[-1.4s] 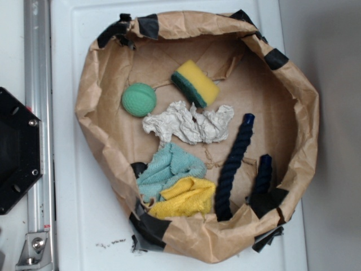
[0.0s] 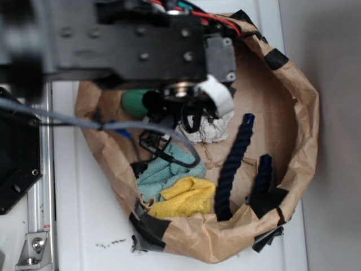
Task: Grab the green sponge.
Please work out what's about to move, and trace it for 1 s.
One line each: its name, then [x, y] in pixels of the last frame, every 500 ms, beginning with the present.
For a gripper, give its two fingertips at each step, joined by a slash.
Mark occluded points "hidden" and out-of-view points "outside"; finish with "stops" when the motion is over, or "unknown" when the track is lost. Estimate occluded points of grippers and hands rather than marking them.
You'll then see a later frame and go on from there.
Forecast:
black robot gripper: [164, 96]/[206, 102] [176, 82]/[208, 97] [186, 59]/[214, 75]

